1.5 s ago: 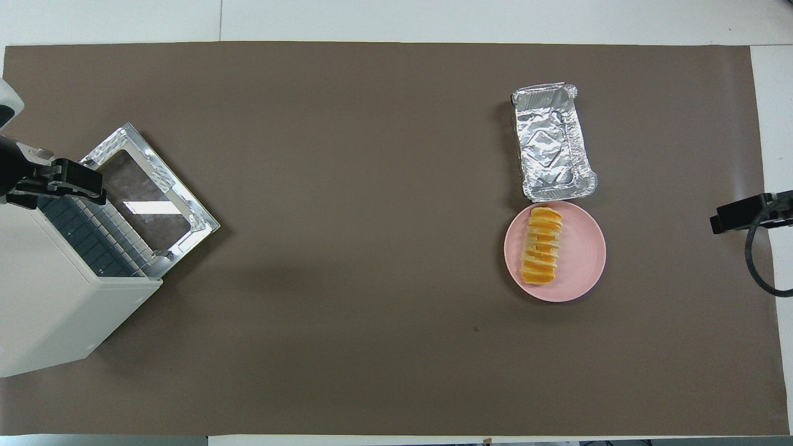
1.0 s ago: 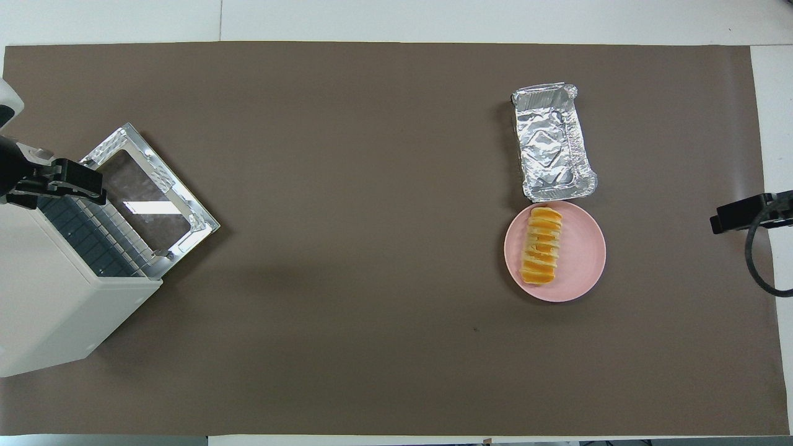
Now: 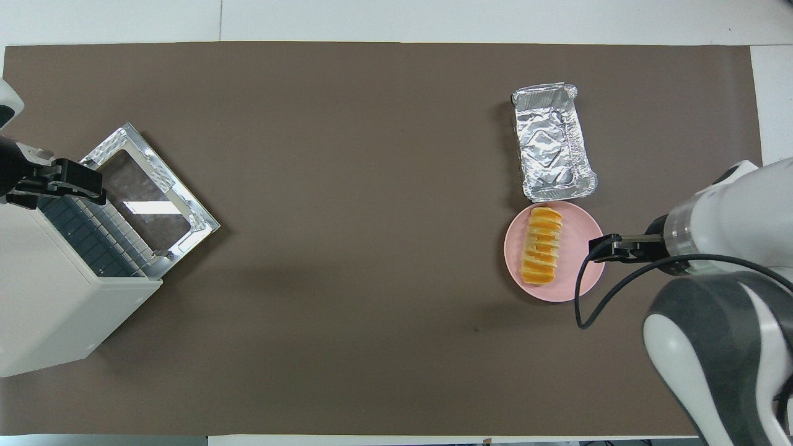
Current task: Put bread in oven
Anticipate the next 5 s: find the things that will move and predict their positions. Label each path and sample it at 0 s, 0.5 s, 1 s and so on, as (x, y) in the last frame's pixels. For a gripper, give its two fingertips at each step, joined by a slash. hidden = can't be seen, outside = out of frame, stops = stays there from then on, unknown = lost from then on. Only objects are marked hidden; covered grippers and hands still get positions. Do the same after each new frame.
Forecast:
ridged golden bread: (541, 245) (541, 245) (541, 245) (541, 245) (542, 245) (570, 212) (582, 183) (568, 149) (549, 149) stops
robot's right gripper: (660, 256)/(600, 254) (586, 263)/(538, 254) (568, 245)/(524, 237) (560, 245)/(522, 238) (546, 242)/(536, 240) (572, 211)/(567, 210) (586, 174)/(580, 174) (570, 143)/(565, 144) (555, 141)/(551, 143) (568, 136)/(542, 145) (603, 125)/(561, 138)

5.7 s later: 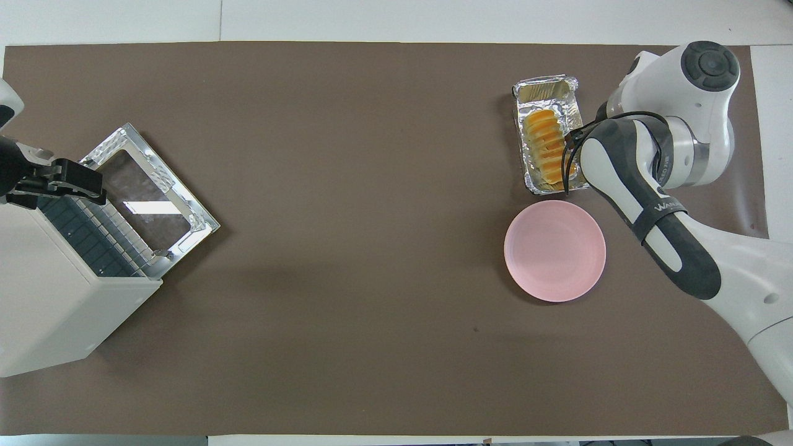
ridged golden bread: (546, 149) (554, 152) (557, 156) (542, 150) (508, 143) (418, 163) (339, 205) (332, 222) stops
aluminium foil tray: (551, 134) (555, 136) (557, 141) (544, 134) (512, 126) (415, 146) (333, 191) (328, 210) stops
robot's left gripper: (98, 196)/(32, 201) (98, 196)/(32, 201) (98, 196)/(32, 201) (98, 196)/(32, 201) (98, 196)/(32, 201) (98, 196)/(32, 201) (98, 196)/(32, 201) (98, 196)/(32, 201) (98, 196)/(32, 201) (107, 193)/(41, 202) (219, 179)/(159, 199)
robot's right gripper: (601, 132)/(572, 143) (584, 140)/(583, 140) (586, 143)/(586, 143) (604, 143)/(604, 144) (542, 136)/(541, 136) (418, 176)/(417, 176) (365, 211)/(364, 211) (365, 220)/(362, 220) (404, 215)/(367, 212) (540, 175)/(485, 175) (652, 157)/(595, 166)

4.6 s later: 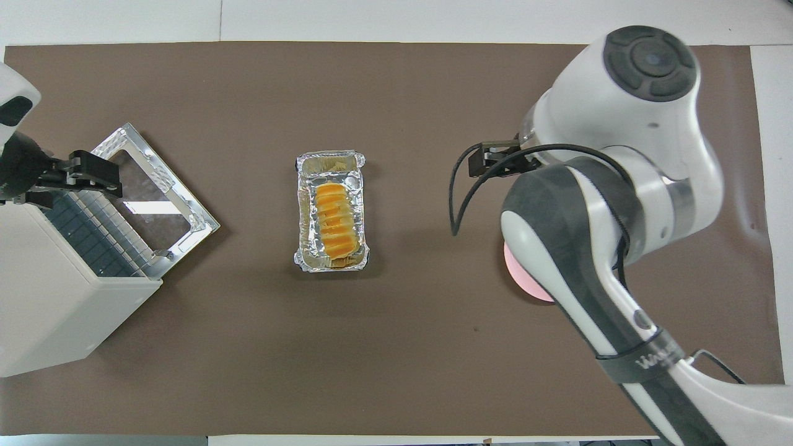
ridged golden bread: (335, 223) (335, 223) (335, 223) (335, 223) hidden hidden (333, 222) (316, 213) (301, 206) (185, 180) (133, 180)
aluminium foil tray: (331, 211) (331, 211) (331, 211) (331, 211) (331, 211) (331, 211) (329, 210) (311, 201) (296, 193) (174, 176) (122, 177)
robot's left gripper: (121, 187)/(56, 199) (249, 178)/(191, 200) (336, 185)/(289, 206) (385, 208)/(341, 224) (393, 213)/(351, 227) (394, 214)/(351, 220) (385, 223)/(354, 225) (366, 222)/(365, 222) (308, 188)/(307, 188) (205, 155)/(204, 155) (156, 151)/(155, 152)
robot's right gripper: (567, 167)/(511, 170) (668, 159)/(610, 170) (719, 179)/(656, 191) (754, 218)/(686, 229) (762, 222)/(693, 232) stops

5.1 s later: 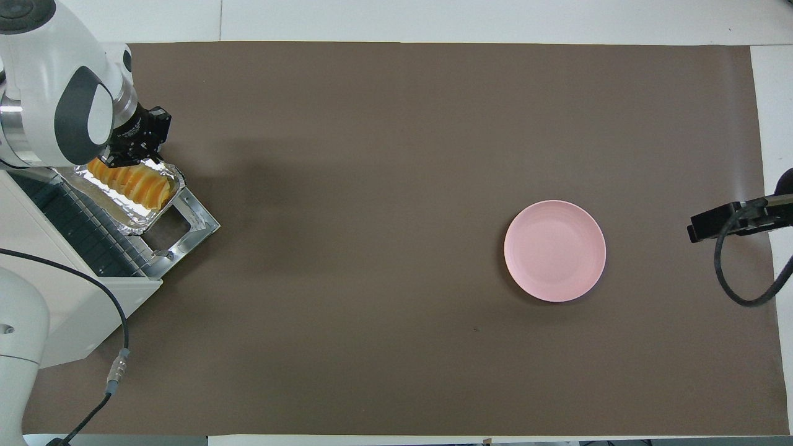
ridged golden bread: (128, 181) (122, 200) (111, 210) (101, 220) (97, 227) (83, 231) stops
aluminium foil tray: (116, 178) (108, 197) (98, 206) (89, 215) (86, 219) (75, 223) stops
robot's left gripper: (156, 154)/(155, 155) (151, 177)/(150, 178) (137, 187)/(137, 188) (128, 202)/(127, 202) (124, 209)/(123, 209) (105, 217)/(104, 217) (104, 217)/(100, 219) (130, 200)/(86, 223) (135, 194)/(86, 219) (119, 160)/(66, 185) (37, 166)/outside

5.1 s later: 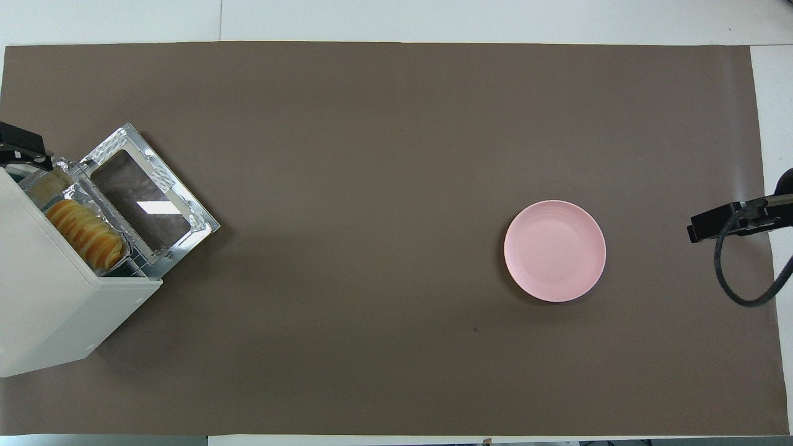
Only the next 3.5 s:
robot's left gripper: (27, 173)/outside (16, 184)/outside (16, 184)/outside (41, 180)/outside (75, 180)/(10, 190) (92, 191)/(27, 199) (124, 204)/(61, 207) (127, 206)/(64, 205)

